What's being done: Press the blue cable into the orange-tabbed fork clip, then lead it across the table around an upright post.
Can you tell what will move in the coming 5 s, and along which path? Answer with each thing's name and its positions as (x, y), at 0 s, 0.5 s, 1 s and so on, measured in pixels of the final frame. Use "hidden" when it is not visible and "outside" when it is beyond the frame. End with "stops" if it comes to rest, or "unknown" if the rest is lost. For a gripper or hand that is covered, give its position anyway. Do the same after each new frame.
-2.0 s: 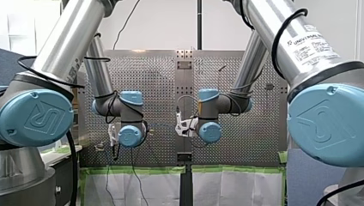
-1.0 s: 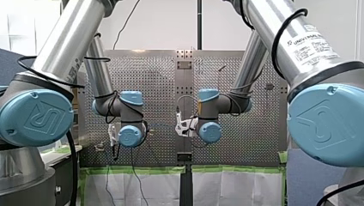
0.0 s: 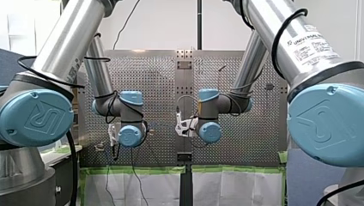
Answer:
robot's left gripper: (143, 126) (143, 126) (143, 126) (143, 126) (143, 126) (143, 126) (143, 126) (143, 126) (143, 126) (141, 134) (141, 134)

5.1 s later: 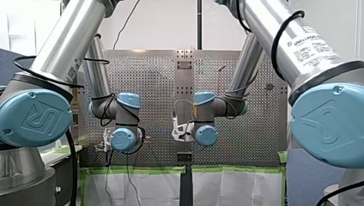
robot's left gripper: (141, 134) (141, 134) (138, 133) (139, 126) (135, 133) (131, 136) (129, 138) (130, 146) (130, 144) (129, 142) (127, 142)
robot's right gripper: (192, 127) (195, 150) (198, 138) (192, 116) (186, 120) (184, 132) (189, 143) (190, 145) (189, 143) stops

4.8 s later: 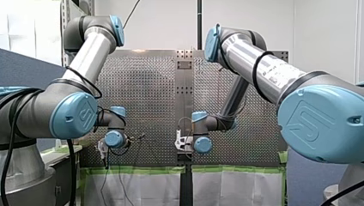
blue cable: (126, 163) (127, 163) (128, 162) (128, 161) (128, 160) (128, 159) (128, 159) (128, 159) (129, 159) (131, 159) (133, 158)
robot's right gripper: (191, 142) (193, 143) (197, 144) (200, 140) (208, 138) stops

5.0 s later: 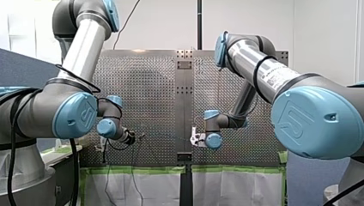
robot's left gripper: (133, 139) (134, 139) (135, 139) (140, 138) (143, 135) (145, 133) (150, 135) (153, 137) (154, 137) (150, 137) (150, 137)

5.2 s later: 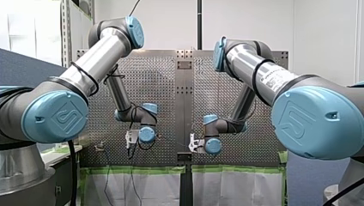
blue cable: (134, 160) (134, 160) (134, 159) (135, 156) (137, 151) (139, 145) (141, 139) (143, 132) (144, 127) (146, 125) (147, 125)
robot's left gripper: (151, 136) (152, 136) (153, 136) (156, 132) (165, 118) (164, 105) (164, 82) (165, 66) (168, 56) (173, 53) (182, 56)
robot's right gripper: (205, 146) (205, 146) (205, 146) (205, 139) (202, 123) (200, 105) (200, 86) (201, 62) (207, 40) (216, 39) (227, 42)

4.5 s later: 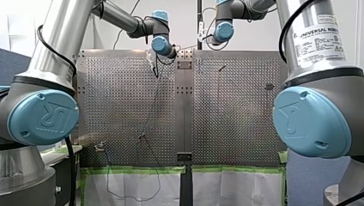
blue cable: (146, 125) (147, 125) (149, 124) (151, 124) (151, 123) (152, 124) (153, 125) (155, 124) (160, 120) (165, 115) (170, 111)
robot's left gripper: (173, 53) (182, 56) (190, 53) (199, 56) (202, 63) (204, 70) (204, 77) (202, 85) stops
robot's right gripper: (216, 39) (227, 42) (236, 43) (243, 45) (246, 51) (246, 61) (246, 76) (245, 86) (247, 104) (253, 123) (259, 137)

